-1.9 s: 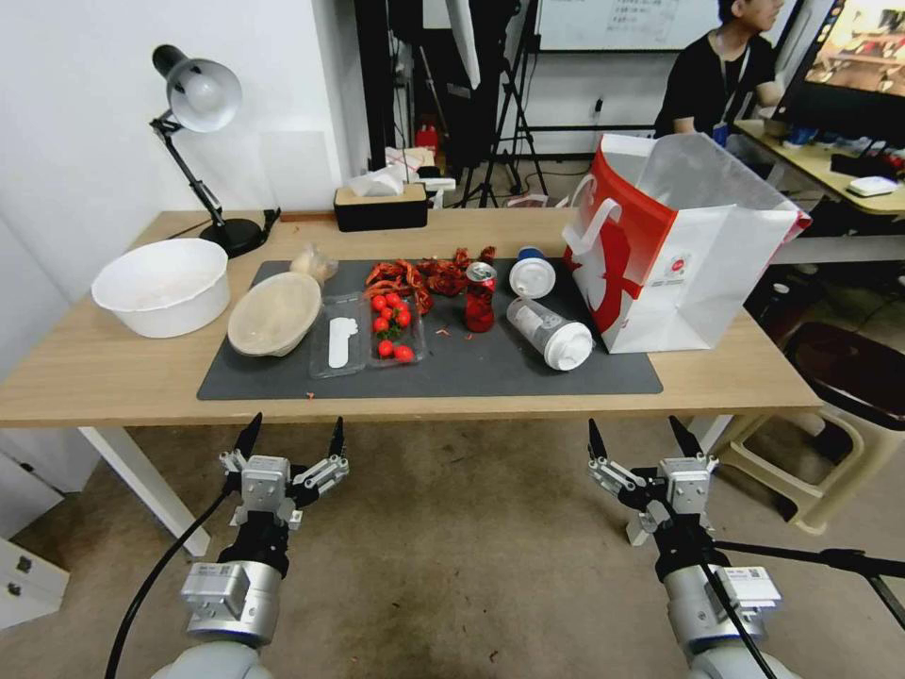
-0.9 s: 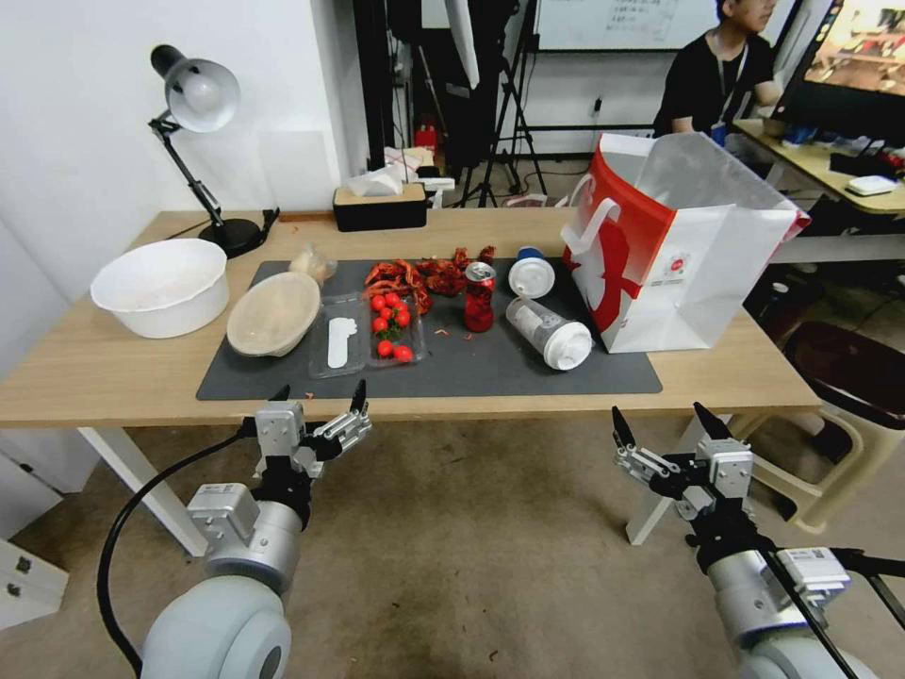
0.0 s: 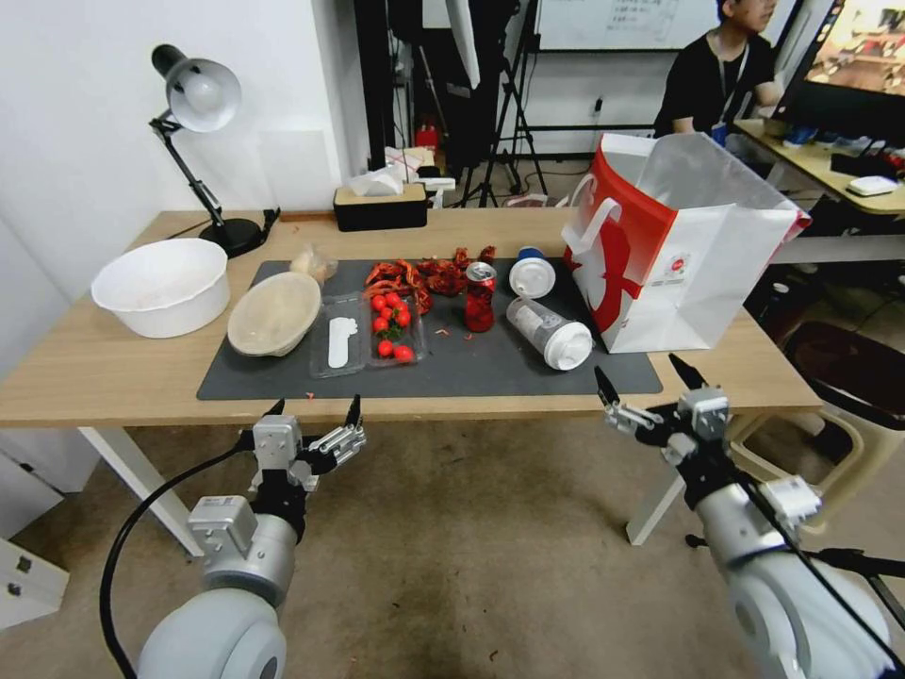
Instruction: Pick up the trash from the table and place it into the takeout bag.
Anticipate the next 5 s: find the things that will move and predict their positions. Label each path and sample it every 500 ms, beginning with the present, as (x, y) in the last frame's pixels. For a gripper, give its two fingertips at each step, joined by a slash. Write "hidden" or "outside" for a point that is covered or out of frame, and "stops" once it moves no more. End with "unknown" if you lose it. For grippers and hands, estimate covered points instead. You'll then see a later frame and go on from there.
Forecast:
grey paper cup with white lid: (549, 334) (549, 334) (549, 334) (549, 332) (550, 329) (590, 265) (681, 160) hidden hidden hidden hidden
robot's left gripper: (287, 402)/(359, 398) (278, 412)/(350, 406) (276, 421)/(348, 413) stops
robot's right gripper: (668, 357)/(597, 371) (641, 309)/(581, 323) (597, 307)/(545, 321) (585, 325)/(535, 338) (578, 331)/(544, 340) (595, 287)/(556, 299) (648, 188)/(600, 201) (766, 151)/(703, 145) (759, 164)/(692, 159) (727, 175)/(658, 177) (679, 307)/(610, 318)

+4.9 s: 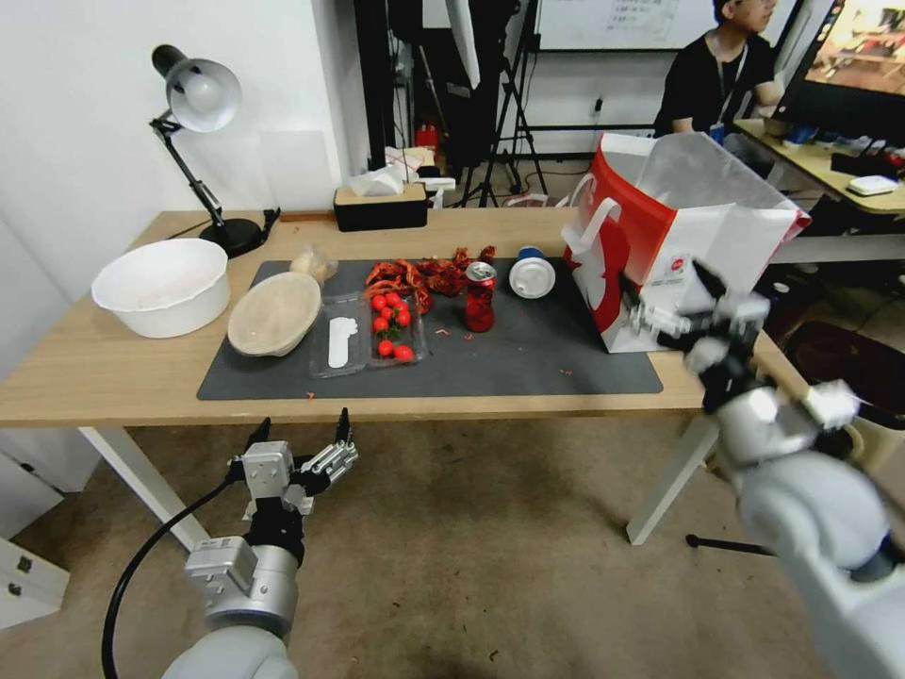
red soda can: (479, 297) (479, 297) (479, 297) (479, 297) (479, 297) (479, 297) (480, 296) (500, 264) (596, 152) (715, 124) hidden
robot's left gripper: (272, 421)/(345, 411) (272, 427)/(345, 417) (272, 430)/(344, 420) (274, 434)/(347, 422) (270, 434)/(342, 422) (266, 437)/(338, 423) (264, 439)/(336, 424) (264, 439)/(336, 424) (266, 435)/(338, 421) (268, 435)/(341, 422) (276, 436)/(349, 425)
robot's right gripper: (687, 279)/(617, 290) (647, 392)/(583, 403) (643, 402)/(580, 413) (621, 377)/(560, 391) (535, 292)/(482, 307) (503, 269)/(453, 284) (482, 276)/(455, 285) (479, 268)/(474, 270) (633, 68)/(627, 68) (712, 129)/(706, 129) (692, 161)/(679, 161)

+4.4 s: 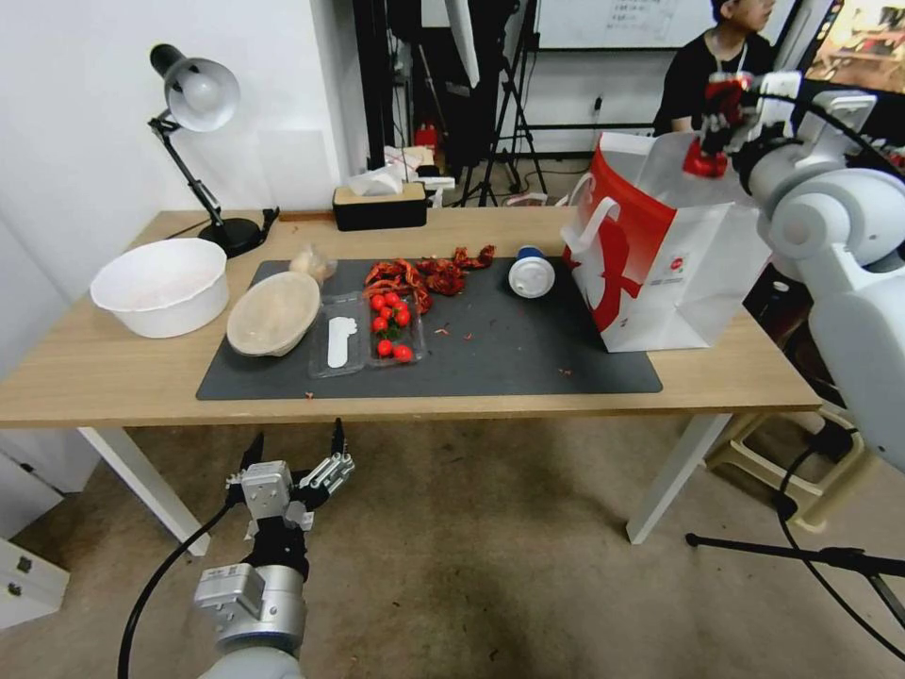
robot's right gripper: (710, 112)/(705, 112) (689, 161)/(682, 161) (707, 171)/(664, 171) (722, 174)/(655, 175) (723, 144)/(648, 146) (698, 232)/(621, 241) (646, 383)/(582, 388) (624, 410)/(562, 417) (612, 393)/(551, 400) (573, 327)/(517, 332) (566, 261)/(509, 261)

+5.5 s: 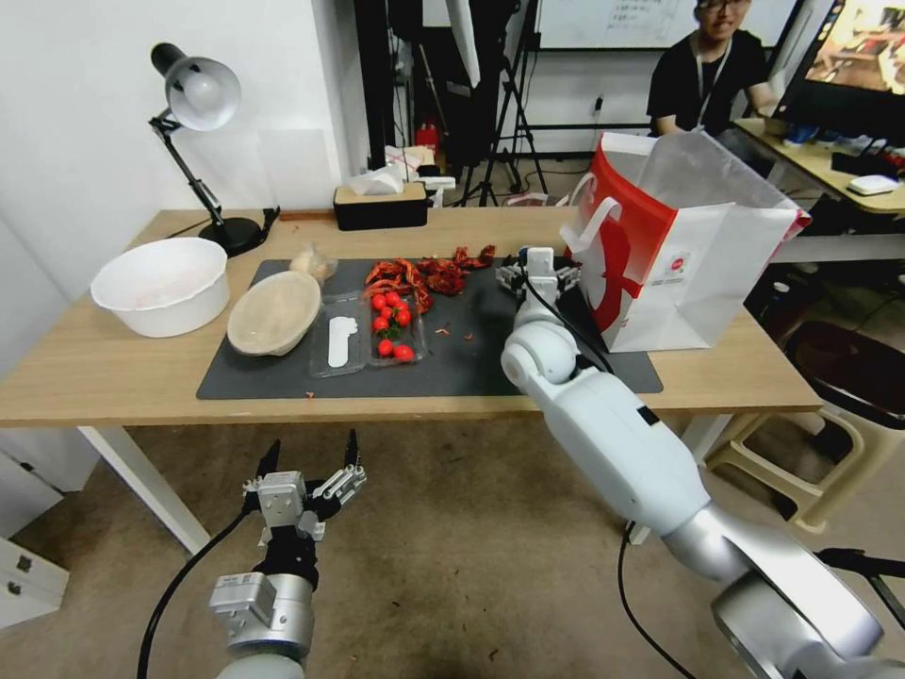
blue paper cup with white lid: (532, 273) (531, 273) (530, 272) (529, 272) (565, 214) (602, 156) (689, 109) (696, 160) hidden hidden hidden
robot's right gripper: (564, 256)/(510, 255) (558, 262)/(506, 261) (560, 269)/(509, 269) (550, 274)/(509, 274) (550, 251)/(515, 254) (565, 197)/(523, 198) (713, 133)/(662, 129) (718, 175)/(672, 168) (738, 173)/(664, 165) (726, 155)/(652, 147) (706, 139)/(629, 139)

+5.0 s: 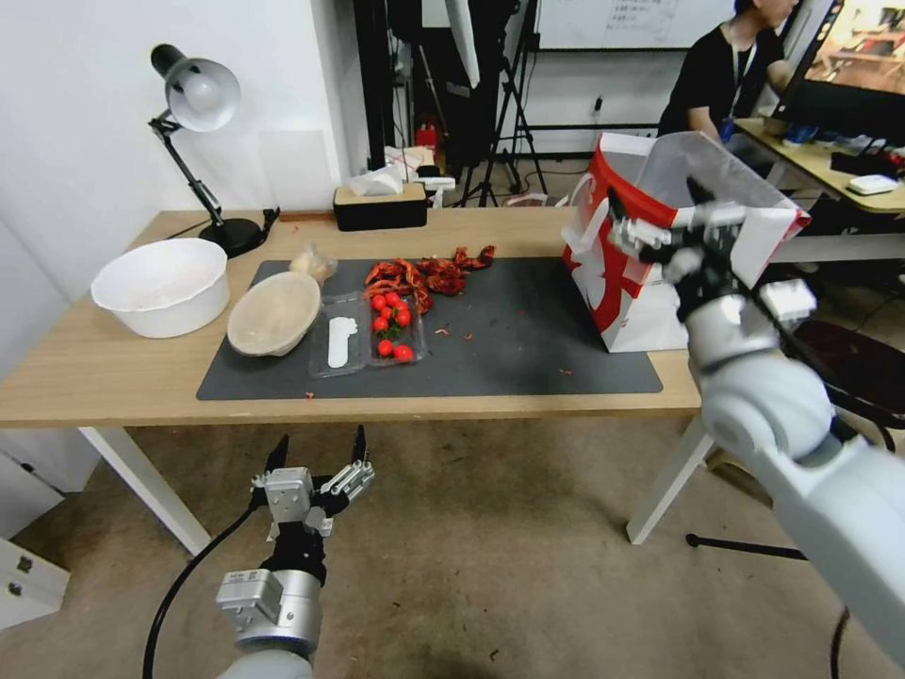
beige oval bowl: (274, 314) (274, 314) (274, 314) (274, 314) (274, 314) (274, 314) (274, 314) (274, 313) (287, 308) (267, 263) (304, 168)
robot's left gripper: (291, 437)/(362, 428) (293, 437)/(363, 428) (298, 440)/(368, 432) (266, 422)/(334, 406) (218, 391)/(270, 355) (245, 375)/(278, 333) (249, 374)/(276, 331) (259, 349)/(276, 318) (262, 337)/(265, 332) (238, 289)/(239, 288) (261, 200)/(263, 199)
robot's right gripper: (706, 139)/(629, 139) (693, 302)/(624, 309) (677, 404)/(612, 408) (666, 420)/(602, 425) (634, 407)/(572, 416) (632, 410)/(570, 419) (631, 414)/(569, 423) (633, 415)/(570, 423) (636, 408)/(572, 417) (633, 409)/(570, 418) (633, 417)/(569, 426)

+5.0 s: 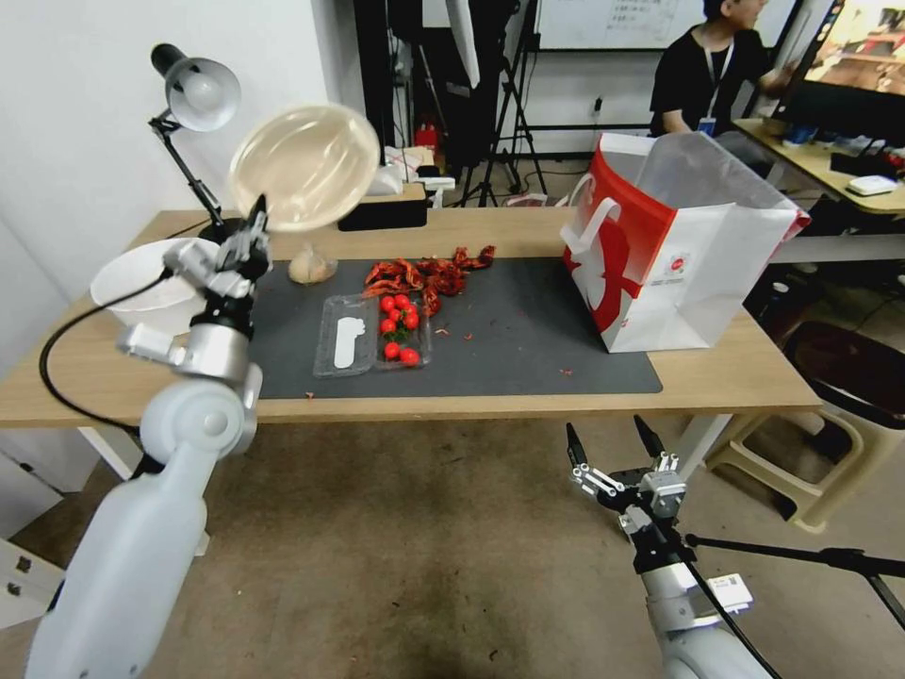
beige oval bowl: (304, 168) (394, 137) (501, 111) (607, 81) (668, 95) (723, 109) hidden hidden hidden hidden hidden
robot's left gripper: (261, 200)/(263, 199) (330, 159)/(332, 159) (408, 146)/(410, 146) (551, 78)/(553, 79) (618, 76)/(620, 77) (677, 102)/(679, 104) (650, 99)/(666, 123) (603, 100)/(644, 148) (462, 150)/(521, 172) (328, 241)/(393, 249) (275, 322)/(345, 321)
robot's right gripper: (633, 417)/(569, 426) (631, 420)/(566, 429) (626, 421)/(561, 432) (631, 433)/(565, 443) (629, 440)/(564, 450) (633, 447)/(568, 456) (635, 446)/(569, 456) (632, 447)/(566, 457) (631, 448)/(565, 458) (624, 445)/(558, 457) (623, 444)/(557, 456)

